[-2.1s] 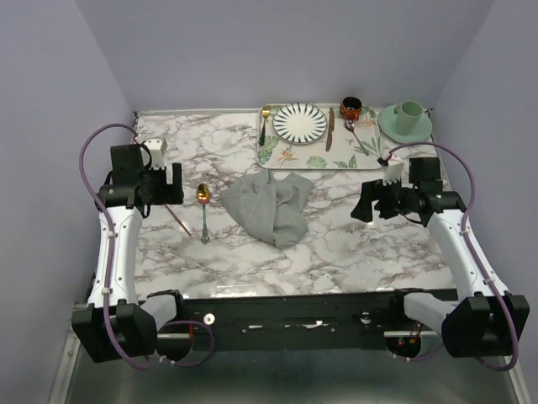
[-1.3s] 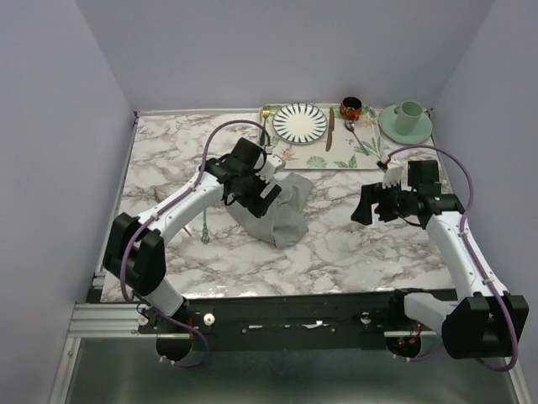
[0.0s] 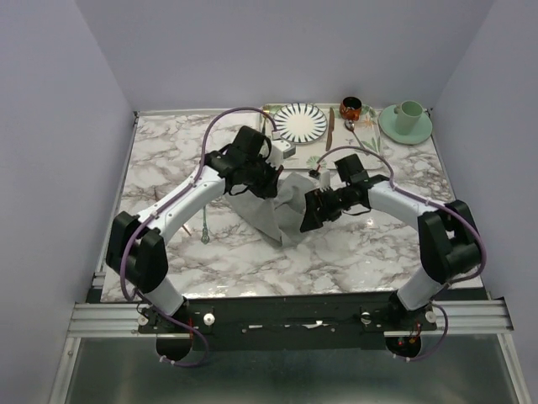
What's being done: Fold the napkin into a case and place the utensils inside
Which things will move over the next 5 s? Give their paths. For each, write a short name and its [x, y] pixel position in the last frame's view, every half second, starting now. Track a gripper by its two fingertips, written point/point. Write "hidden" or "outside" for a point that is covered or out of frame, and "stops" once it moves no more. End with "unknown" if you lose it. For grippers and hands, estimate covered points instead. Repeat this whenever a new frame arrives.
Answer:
grey cloth napkin: [273, 206] [278, 213] [292, 230] [288, 240] [288, 240] [288, 240] [288, 240] [288, 240] [290, 238] [301, 235] [293, 252]
robot's left gripper: [277, 195]/[277, 195] [262, 195]/[262, 195] [250, 277]/[250, 277] [222, 204]/[233, 218] [239, 186]/[253, 193] [286, 175]/[298, 182] [287, 176]/[296, 180] [297, 179]/[298, 180] [326, 185]/[326, 185] [291, 135]/[291, 135] [220, 211]/[220, 211]
robot's right gripper: [302, 229]/[314, 222] [309, 214]/[309, 214] [344, 228]/[344, 228] [327, 203]/[340, 194] [289, 179]/[303, 174] [341, 179]/[356, 179] [340, 188]/[355, 187] [343, 189]/[358, 189] [365, 183]/[380, 184] [366, 182]/[382, 182] [346, 208]/[358, 202]

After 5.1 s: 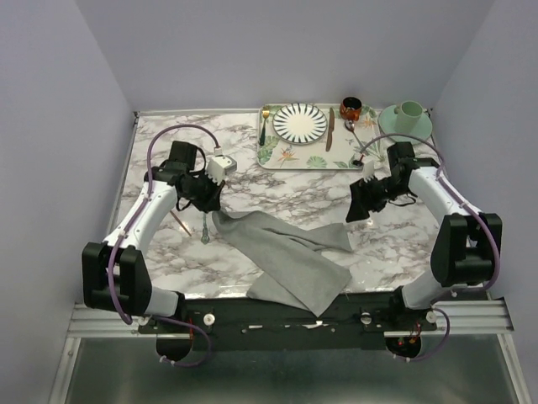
grey cloth napkin: [291, 257] [291, 257] [290, 252] [299, 232] [317, 204] [323, 205] [310, 213] [299, 220] [300, 231] [301, 238] [301, 228]
robot's left gripper: [220, 208]/[220, 208] [218, 203]/[218, 203] [218, 201]/[218, 201] [215, 123]/[215, 123] [191, 133]/[191, 133] [191, 150]/[191, 150] [228, 141]/[228, 141] [242, 144]/[242, 144] [235, 167]/[235, 167] [225, 235]/[225, 235] [231, 227]/[231, 227]
robot's right gripper: [347, 220]/[358, 212] [353, 257]/[356, 243] [346, 241]/[346, 241] [386, 143]/[386, 143] [437, 133]/[437, 133] [474, 157]/[474, 157] [390, 152]/[390, 152] [365, 149]/[365, 149] [374, 169]/[374, 169] [379, 240]/[379, 240] [374, 220]/[374, 220]

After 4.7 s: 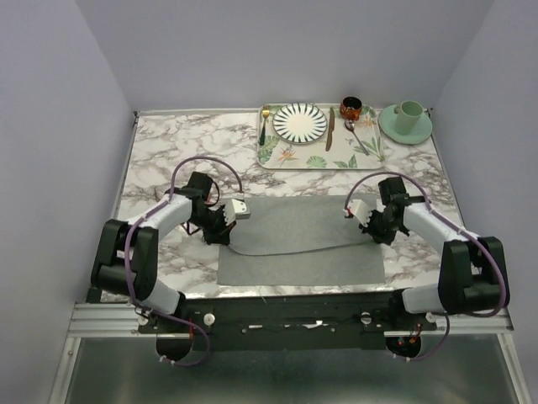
grey cloth napkin: [301, 241] [301, 217] [301, 220] [301, 221] stops
robot's left gripper: [229, 243]/[229, 243] [232, 212]/[232, 212] [231, 237]/[231, 237] [232, 245]/[232, 245] [229, 240]/[229, 240] [228, 248]/[228, 248] [226, 245]/[226, 245] [221, 238]/[223, 245] [231, 241]/[232, 246] [225, 253]/[226, 257] [240, 206]/[248, 216]
robot's right gripper: [377, 241]/[377, 241] [375, 206]/[375, 206] [382, 232]/[382, 232] [380, 236]/[380, 236] [380, 241]/[380, 241] [379, 247]/[379, 247] [379, 244]/[379, 244] [374, 250]/[380, 235] [365, 234]/[368, 229] [372, 251]/[375, 246] [355, 205]/[364, 198]

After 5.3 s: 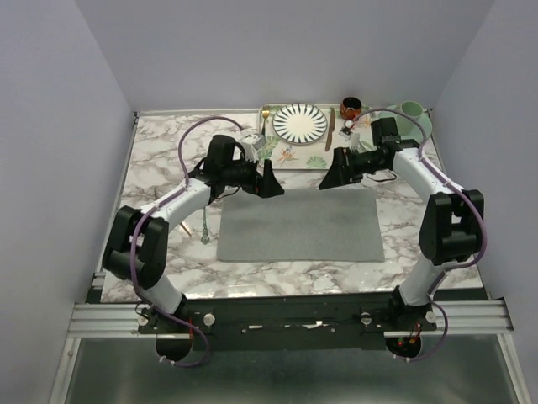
grey cloth napkin: [301, 226] [300, 224] [300, 224] [299, 223] [298, 221] [298, 221] [298, 221] [298, 221] [296, 221] [297, 221] [317, 222]
robot's left gripper: [268, 184]/[284, 191] [273, 194]/[284, 187] [257, 189]/[265, 179] [255, 189]/[263, 180] [258, 163]/[272, 160] [222, 178]/[243, 182] [215, 211]/[234, 212] [218, 213]/[234, 215] [232, 209]/[232, 209] [244, 201]/[244, 201] [312, 214]/[312, 214]
robot's right gripper: [319, 187]/[330, 185] [305, 193]/[312, 203] [321, 187]/[326, 201] [347, 179]/[350, 196] [353, 177]/[359, 191] [363, 195]/[377, 202] [370, 216]/[388, 223] [371, 218]/[389, 225] [371, 215]/[389, 223] [369, 219]/[383, 226] [368, 218]/[381, 225]

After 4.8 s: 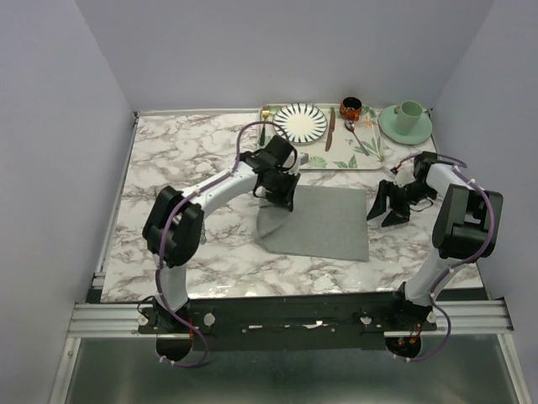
grey cloth napkin: [314, 222] [325, 223] [325, 223] [312, 223] [304, 224] stops
robot's left gripper: [293, 209]/[293, 209] [338, 219]/[343, 220] [292, 191]/[308, 195] [251, 211]/[264, 214] [253, 214]/[261, 218] [259, 193]/[262, 195] [235, 177]/[248, 187] [252, 179]/[259, 193] [294, 194]/[294, 209] [297, 191]/[297, 205] [303, 199]/[302, 211]
robot's right gripper: [368, 218]/[382, 225] [369, 219]/[381, 226] [365, 221]/[374, 226] [341, 239]/[349, 242] [318, 240]/[326, 242] [339, 218]/[348, 219] [343, 216]/[351, 216] [342, 235]/[352, 237] [338, 234]/[343, 236] [330, 237]/[336, 240] [331, 241]/[334, 242]

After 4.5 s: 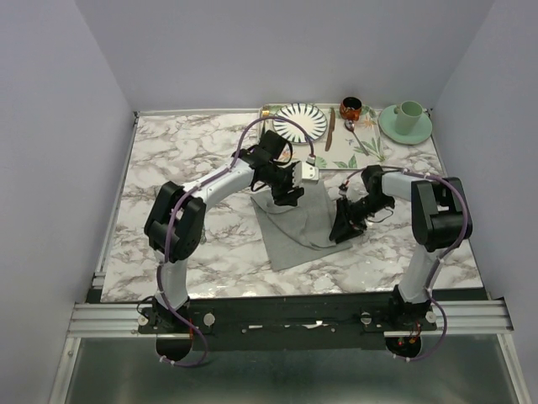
robot's left gripper: [298, 191]/[298, 205] [303, 200]/[302, 211] [299, 211]/[299, 216] [279, 231]/[279, 231] [256, 242]/[252, 254] [265, 240]/[262, 251] [266, 249]/[263, 260] [265, 253]/[265, 255] [270, 244]/[270, 244] [281, 256]/[281, 256] [280, 262]/[280, 262]
robot's right gripper: [330, 238]/[336, 241] [331, 241]/[333, 242] [332, 242]/[332, 242] [333, 242]/[333, 242] [334, 240]/[334, 240] [334, 240]/[334, 240] [334, 240]/[334, 240] [334, 237]/[334, 237] [336, 225]/[336, 225] [345, 229]/[345, 229] [345, 235]/[345, 235]

